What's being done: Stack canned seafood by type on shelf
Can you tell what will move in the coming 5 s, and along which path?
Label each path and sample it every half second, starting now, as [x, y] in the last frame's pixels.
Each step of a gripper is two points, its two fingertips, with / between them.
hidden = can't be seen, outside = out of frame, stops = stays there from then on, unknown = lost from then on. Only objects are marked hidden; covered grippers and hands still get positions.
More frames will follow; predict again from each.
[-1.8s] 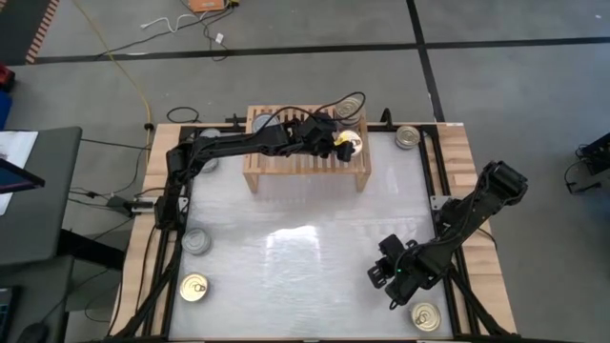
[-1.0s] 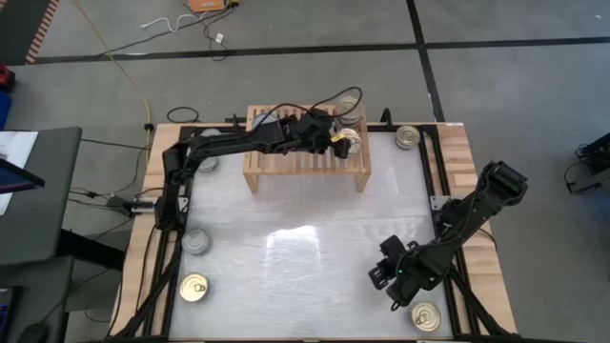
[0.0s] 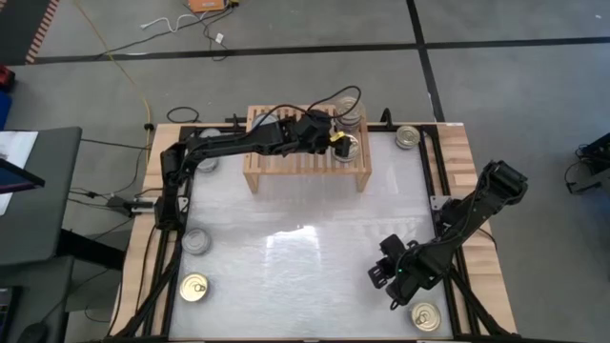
left gripper: [352, 143]/[344, 155] [350, 139]/[340, 154] [348, 136]/[336, 152] [338, 178]/[326, 200] [322, 246]/[305, 274] [313, 274]/[292, 303] [311, 278]/[287, 307] [308, 284]/[284, 312] [305, 284]/[281, 312] [303, 281]/[279, 309] [308, 277]/[286, 302]
right gripper: [378, 262]/[390, 282] [379, 265]/[391, 284] [380, 268]/[392, 287] [380, 269]/[392, 289] [381, 272]/[393, 291] [389, 267]/[403, 289] [396, 262]/[412, 284] [399, 259]/[417, 281] [395, 259]/[414, 279] [385, 260]/[405, 280] [387, 270]/[407, 288]

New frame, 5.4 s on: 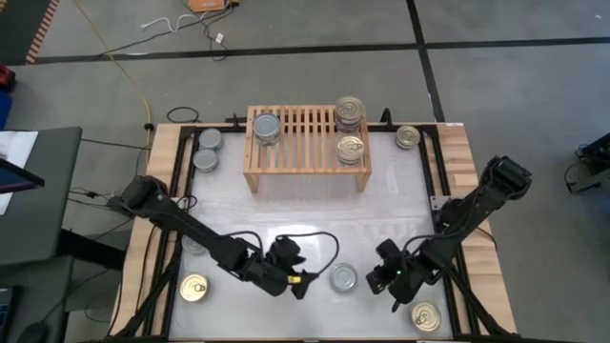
silver can: [343, 277] [343, 277] [343, 277] [340, 278] [332, 280] [328, 281] [329, 286] stops
left gripper: [319, 275]/[300, 299] [330, 283]/[313, 304] [331, 281]/[317, 299] [333, 284]/[321, 299] [332, 286]/[320, 299] [329, 286]/[319, 298] [328, 286]/[318, 297] [328, 287]/[319, 297] [331, 292]/[320, 300] stops
right gripper: [376, 268]/[386, 285] [355, 272]/[365, 284] [354, 274]/[362, 285] [351, 275]/[359, 285] [342, 281]/[351, 289] [339, 281]/[348, 289] stops

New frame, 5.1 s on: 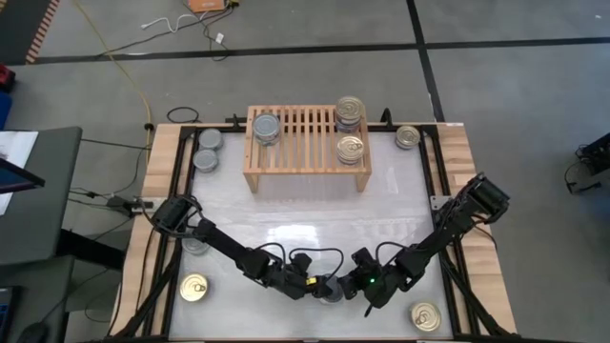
silver can: [330, 290] [330, 290] [330, 290] [330, 290] [302, 238] [275, 186] [266, 156] [269, 148] [273, 151] stops
left gripper: [333, 290]/[322, 297] [332, 289]/[322, 297] [332, 289]/[323, 297] [332, 289]/[323, 296] [303, 237]/[295, 244] [275, 185]/[267, 192] [265, 154]/[258, 161] [269, 145]/[261, 153] [273, 148]/[265, 155] [273, 147]/[265, 154] [279, 148]/[271, 155]
right gripper: [337, 279]/[347, 289] [343, 276]/[353, 286] [349, 273]/[358, 284] [355, 271]/[364, 281] [355, 263]/[364, 274] [355, 255]/[364, 267] [353, 246]/[362, 259] stops

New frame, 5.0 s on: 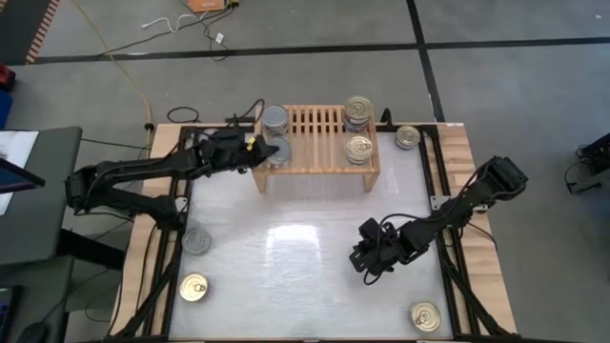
left gripper: [279, 148]/[271, 155] [281, 150]/[272, 157] [283, 152]/[271, 161] [278, 152]/[267, 164] [274, 153]/[262, 165] [268, 149]/[257, 161] [271, 153]/[260, 165] [274, 157]/[262, 170] [277, 169]/[264, 186] [282, 192]/[266, 219] [283, 219]/[274, 246]
right gripper: [354, 247]/[363, 260] [354, 248]/[363, 261] [354, 248]/[363, 261] [354, 248]/[363, 261] [353, 248]/[362, 261] [352, 248]/[361, 261] [351, 246]/[361, 259] [350, 243]/[360, 257] [357, 241]/[369, 255] [379, 239]/[392, 255] [391, 236]/[416, 253]

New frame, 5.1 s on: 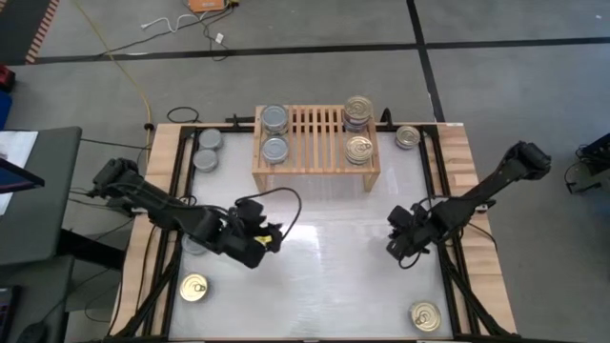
silver can: [205, 161] [205, 161] [205, 161] [205, 161] [205, 161] [205, 161] [205, 161] [206, 161] [215, 174] [234, 205] [252, 236]
left gripper: [283, 224]/[276, 251] [267, 229]/[263, 250] [247, 226]/[242, 248] [242, 212]/[236, 234] [223, 174]/[221, 194] [216, 151]/[218, 171] [211, 146]/[217, 167] [211, 148]/[216, 169] [221, 164]/[223, 184] [241, 195]/[239, 216] [261, 226]/[254, 248]
right gripper: [393, 235]/[421, 252] [391, 237]/[426, 253] [390, 237]/[426, 253] [384, 235]/[422, 251] [380, 227]/[415, 241] [379, 222]/[413, 238] [379, 219]/[410, 236] [378, 218]/[409, 235] [377, 219]/[409, 236] [376, 222]/[410, 236] [376, 225]/[411, 237]

